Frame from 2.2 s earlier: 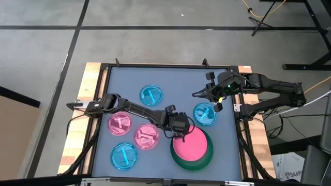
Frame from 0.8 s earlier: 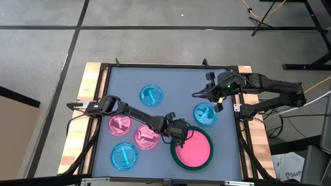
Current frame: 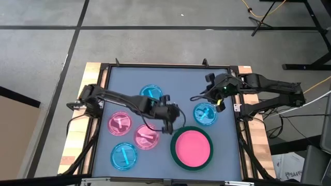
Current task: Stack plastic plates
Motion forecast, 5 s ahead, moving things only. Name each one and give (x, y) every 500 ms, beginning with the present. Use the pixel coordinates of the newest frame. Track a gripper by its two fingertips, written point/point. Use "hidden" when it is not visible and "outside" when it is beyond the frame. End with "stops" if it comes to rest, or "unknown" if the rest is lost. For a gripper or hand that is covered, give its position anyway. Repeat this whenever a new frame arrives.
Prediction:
robot's left gripper: (175, 112)/(175, 116) (160, 101)/(161, 106) (153, 108)/(153, 112) (152, 113)/(152, 117) (152, 112)/(153, 116) stops
robot's right gripper: (202, 96)/(201, 94) (201, 91)/(200, 89) (203, 97)/(202, 94) (206, 100)/(205, 98) (205, 102)/(204, 100) (203, 103)/(202, 101) (203, 105)/(202, 103) (203, 105)/(203, 103) (203, 104)/(203, 104) (203, 104)/(203, 104) (199, 100)/(199, 100)

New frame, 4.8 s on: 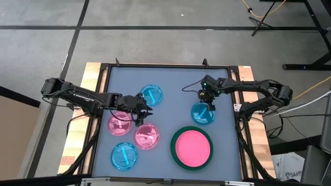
translucent blue plate: (203, 114) (199, 110) (195, 106) (191, 101) (189, 98) (189, 99) (188, 106) (187, 113) (189, 122) (194, 137) (195, 145)
robot's right gripper: (200, 102)/(200, 102) (197, 98)/(197, 98) (194, 95)/(194, 95) (191, 89)/(191, 89) (190, 86)/(190, 86) (190, 86)/(190, 86) (187, 94)/(187, 94) (187, 102)/(187, 102) (187, 107)/(187, 107) (190, 123)/(190, 123) (192, 132)/(192, 132)

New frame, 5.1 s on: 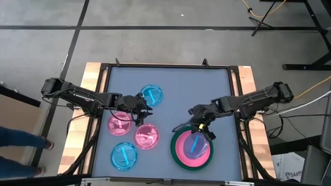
robot's left gripper: (153, 110)/(153, 114) (153, 110)/(153, 114) (153, 110)/(153, 114) (153, 110)/(153, 114) (153, 110)/(153, 114) (153, 110)/(153, 114) (154, 109)/(154, 113) (157, 100)/(157, 104) (157, 93)/(158, 97) (158, 94)/(158, 97) (158, 102)/(158, 105)
robot's right gripper: (192, 133)/(192, 133) (191, 136)/(191, 136) (189, 135)/(189, 135) (188, 133)/(188, 133) (189, 134)/(188, 132) (189, 134)/(188, 132) (189, 134)/(188, 132) (188, 133)/(186, 131) (187, 128)/(185, 125) (182, 120)/(181, 118) (181, 116)/(180, 114)

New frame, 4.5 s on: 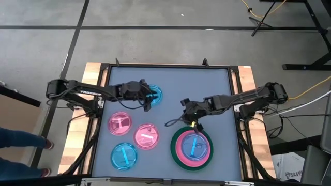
translucent blue plate: (151, 95) (151, 95) (151, 95) (151, 94) (151, 94) (152, 94) (157, 97) (162, 102) stops
robot's left gripper: (158, 94)/(158, 97) (158, 102)/(158, 105) (156, 102)/(157, 105) (154, 102)/(155, 105) (154, 102)/(154, 104) (155, 103)/(155, 103) (160, 106)/(160, 106) (164, 111)/(164, 111) stops
robot's right gripper: (182, 120)/(181, 118) (181, 116)/(180, 114) (181, 116)/(180, 114) (181, 116)/(180, 114) (181, 116)/(180, 114) (181, 116)/(180, 114) (181, 113)/(180, 110) (180, 103)/(179, 101) (180, 92)/(181, 90) (179, 87)/(180, 85) (179, 86)/(180, 84)

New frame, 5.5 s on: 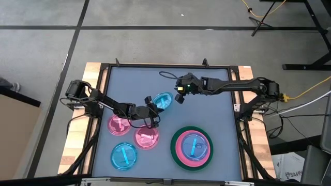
robot's right gripper: (175, 88)/(176, 86) (174, 90)/(175, 89) (173, 93)/(174, 92) (173, 94)/(174, 93) (172, 96)/(174, 95) (172, 97)/(173, 96) (172, 98)/(173, 97) (172, 98)/(173, 97) (172, 97)/(173, 97) (172, 95)/(174, 95) (172, 94)/(174, 94)

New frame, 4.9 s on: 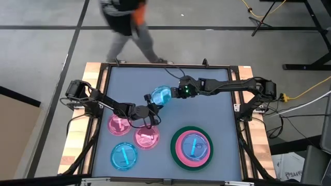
translucent blue plate: (161, 96) (161, 95) (162, 95) (163, 95) (163, 94) (162, 94) (163, 95) (164, 96) (166, 89) (170, 97) (186, 122)
robot's left gripper: (164, 106)/(164, 106) (164, 106)/(164, 106) (164, 105)/(164, 105) (165, 105)/(165, 105) (165, 105)/(165, 105) (165, 105)/(165, 105) (165, 106)/(165, 107) (165, 106)/(166, 110) (165, 112)/(166, 116) (165, 119)/(165, 123) (163, 127)/(163, 132)
robot's right gripper: (172, 94)/(174, 94) (173, 94)/(174, 94) (173, 93)/(174, 93) (173, 93)/(174, 93) (173, 94)/(174, 93) (173, 93)/(174, 93) (174, 93)/(174, 93) (174, 92)/(174, 92) (176, 84)/(176, 84) (177, 88)/(177, 88) (187, 111)/(187, 111)

